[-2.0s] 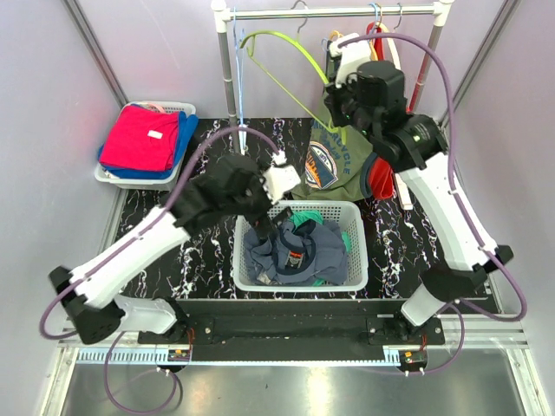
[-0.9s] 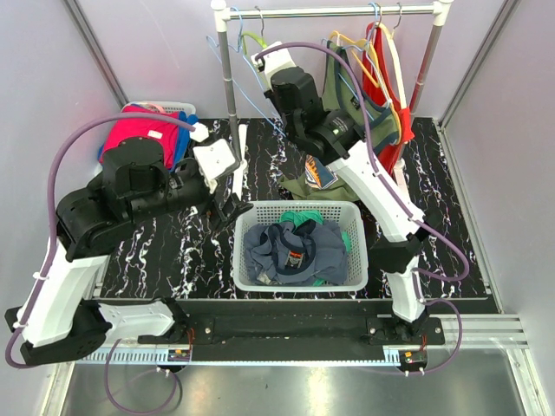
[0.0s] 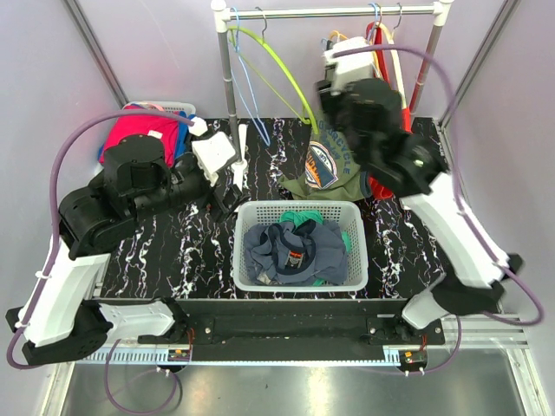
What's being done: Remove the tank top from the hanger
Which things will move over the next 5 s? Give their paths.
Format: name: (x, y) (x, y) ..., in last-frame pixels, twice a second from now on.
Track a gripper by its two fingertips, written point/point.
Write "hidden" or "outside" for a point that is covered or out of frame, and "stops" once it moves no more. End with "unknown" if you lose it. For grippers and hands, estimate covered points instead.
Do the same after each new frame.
light blue wire hanger: (361, 69) (361, 69) (361, 69) (357, 69) (354, 68) (352, 68) (351, 68) (350, 68) (350, 68) (349, 69) (352, 59)
olive green printed tank top: (340, 143) (340, 143) (340, 143) (337, 141) (334, 139) (332, 139) (331, 139) (330, 139) (330, 139) (329, 138) (327, 128)
robot's left gripper: (226, 157)/(250, 194) (226, 155)/(251, 193) (228, 156)/(252, 193) (230, 159)/(253, 195) (230, 159)/(253, 195) (230, 159)/(254, 195) (231, 160)/(254, 196) (232, 162)/(255, 198) stops
robot's right gripper: (330, 97)/(351, 90) (381, 90)/(398, 89) (372, 127)/(388, 127) (379, 126)/(402, 126) (377, 127)/(399, 127) (361, 129)/(378, 127) (364, 124)/(389, 123) (375, 121)/(402, 119) (361, 125)/(380, 123) (362, 123)/(362, 123) (366, 107)/(366, 107)

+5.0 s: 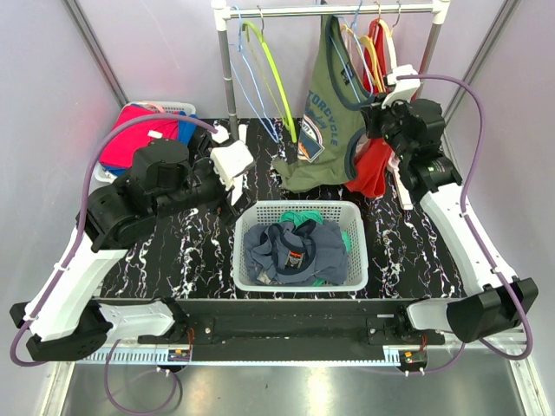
lime green hanger: (270, 74) (268, 74) (267, 75) (265, 76) (261, 76) (261, 74) (260, 70) (259, 66) stops
light blue wire hanger: (252, 81) (252, 81) (251, 81) (248, 81) (245, 81) (242, 79) stops
light blue wire hanger: (351, 57) (363, 73) (409, 64) (441, 71) (456, 84) (377, 111) (321, 146) (303, 177) (301, 184) (308, 180) (299, 184)
olive green printed tank top: (326, 127) (340, 140) (354, 126) (363, 125) (369, 145) (341, 180) (322, 210) (318, 232) (318, 237) (317, 232) (312, 232)
robot's left gripper: (234, 165)/(256, 201) (232, 165)/(254, 201) (231, 161)/(254, 196) (231, 160)/(254, 195) (230, 159)/(254, 193) (228, 157)/(252, 192) (228, 150)/(245, 195) (285, 144)/(292, 187) (285, 170)/(285, 181) (280, 157)/(282, 190) (264, 157)/(268, 191)
robot's right gripper: (365, 108)/(365, 108) (381, 139)/(381, 139) (426, 148)/(426, 148) (439, 165)/(439, 165) (472, 187)/(472, 187) (404, 176)/(404, 176) (363, 207)/(363, 207) (360, 230)/(360, 230) stops

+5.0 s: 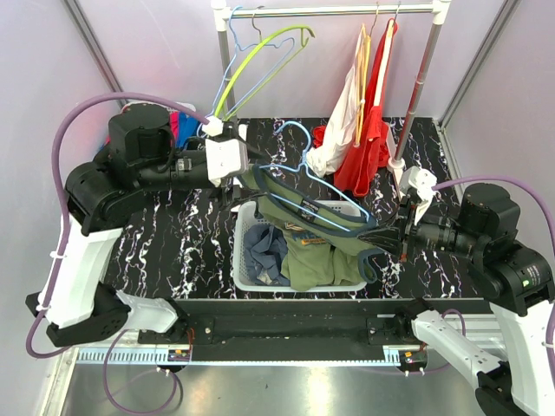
lime green hanger: (258, 63) (258, 64) (258, 67) (260, 69) (261, 70) (260, 72) (261, 74) stops
light blue wire hanger: (299, 184) (299, 187) (288, 179) (277, 160) (274, 161) (267, 169) (266, 169) (261, 173) (253, 173) (259, 177) (272, 187)
olive green printed tank top: (312, 232) (315, 237) (310, 229) (306, 221) (304, 222) (301, 224) (300, 224) (301, 225) (299, 225) (297, 234) (297, 242)
robot's left gripper: (264, 156)/(268, 191) (286, 170)/(287, 177) (280, 170)/(280, 170) (266, 151)/(266, 151) (262, 153)/(262, 153) (248, 160)/(248, 160) (247, 159)/(247, 159) (243, 160)/(243, 160) (228, 161)/(228, 161) (239, 165)/(239, 165) (260, 176)/(260, 176)
robot's right gripper: (359, 232)/(359, 232) (357, 235)/(357, 235) (363, 211)/(370, 204) (373, 205)/(382, 202) (350, 204)/(359, 201) (345, 199)/(359, 193) (347, 192)/(349, 191) (362, 197)/(362, 197) (366, 200)/(366, 200) (355, 220)/(362, 216) (364, 224)/(379, 203)

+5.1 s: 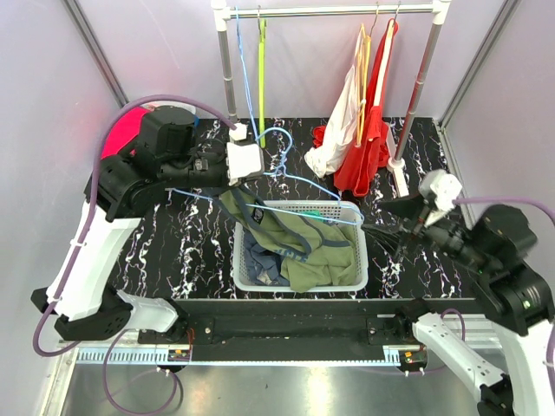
lime green hanger: (262, 76) (265, 76) (267, 75) (267, 75) (268, 73) stops
light blue wire hanger: (273, 188) (283, 192) (286, 192) (309, 212) (333, 212) (362, 198) (383, 178) (358, 119) (338, 81) (316, 73) (289, 75)
olive green printed tank top: (297, 243) (299, 244) (299, 244) (303, 247) (303, 248) (302, 248) stops
robot's left gripper: (261, 176)/(261, 176) (272, 180)/(272, 180) (274, 179)/(274, 180) (264, 173)/(266, 196) (256, 199)/(258, 219) (256, 220)/(256, 220) (259, 206)/(260, 208) (271, 236)/(273, 248) (266, 231)/(271, 259) (258, 194)/(270, 227) (236, 174)/(254, 209)
robot's right gripper: (362, 223)/(376, 202) (346, 217)/(357, 194) (344, 212)/(344, 211) (363, 225)/(363, 225) (377, 248)/(377, 248) (402, 254)/(402, 254) (432, 214)/(432, 214) (384, 128)/(384, 128) (358, 97)/(358, 97) (340, 96)/(340, 96) (315, 98)/(315, 98)

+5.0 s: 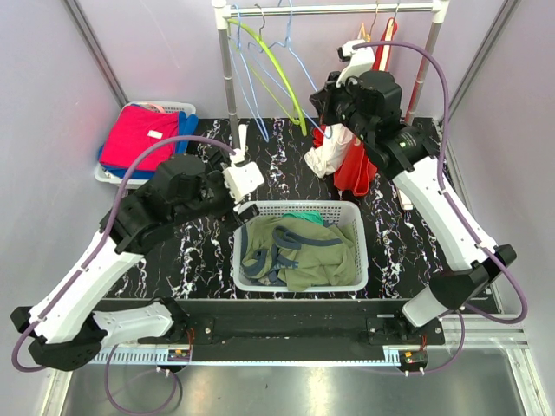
lime green hanger: (269, 69) (266, 74) (265, 76) (263, 78) (261, 76) (258, 73) (256, 71) stops
light blue wire hanger: (289, 75) (282, 75) (280, 76) (278, 78) (276, 77) (276, 77) (271, 74) stops
yellow hanger: (362, 80) (362, 80) (362, 80) (362, 80) (362, 80) (362, 81) (362, 80) (359, 73) (374, 73) (395, 76) (372, 115)
white camisole: (338, 128) (338, 128) (338, 128) (338, 128) (338, 128) (338, 128) (338, 127) (336, 120) (334, 120) (331, 124) (324, 167)
robot's left gripper: (236, 174)/(254, 209) (225, 169)/(246, 205) (225, 169)/(246, 204) (225, 169)/(246, 205) (227, 171)/(247, 207) (228, 173)/(247, 209) (229, 173)/(248, 209) (230, 174)/(249, 210) (230, 174)/(249, 210) (235, 175)/(253, 211) (236, 176)/(253, 212)
robot's right gripper: (315, 98)/(315, 98) (302, 95)/(302, 95) (297, 110)/(311, 106) (335, 94)/(359, 91) (350, 102)/(379, 102) (361, 104)/(390, 106) (359, 109)/(367, 109) (368, 107)/(368, 107) (380, 109)/(380, 109) (404, 142)/(404, 142) (416, 166)/(416, 166)

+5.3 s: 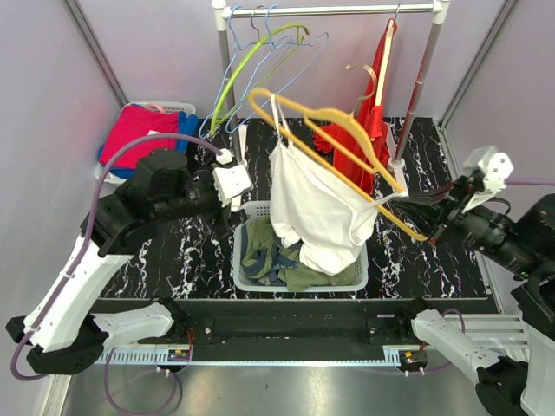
yellow hanger: (338, 152) (320, 198) (311, 216) (306, 215) (297, 210) (296, 195) (297, 182) (297, 182) (296, 182) (292, 187) (286, 196)
white camisole: (318, 208) (316, 232) (313, 240) (312, 240) (312, 241) (312, 232) (312, 224) (312, 224) (312, 225) (314, 227) (318, 229)
robot's left gripper: (236, 178)/(251, 216) (233, 167)/(243, 215) (271, 181)/(267, 223) (276, 187)/(275, 206) (275, 205)/(275, 206) (277, 195)/(277, 195) (272, 184)/(272, 184) (271, 185)/(271, 185) (271, 185)/(271, 185) (267, 188)/(267, 188) (258, 199)/(258, 199)
robot's right gripper: (393, 195)/(393, 195) (373, 229)/(373, 229) (367, 238)/(367, 238) (367, 237)/(367, 237) (367, 226)/(367, 225) (386, 210)/(400, 199) (364, 226)/(374, 218) (338, 199)/(349, 190) (345, 191)/(345, 191) (397, 178)/(397, 178) (401, 180)/(401, 180)

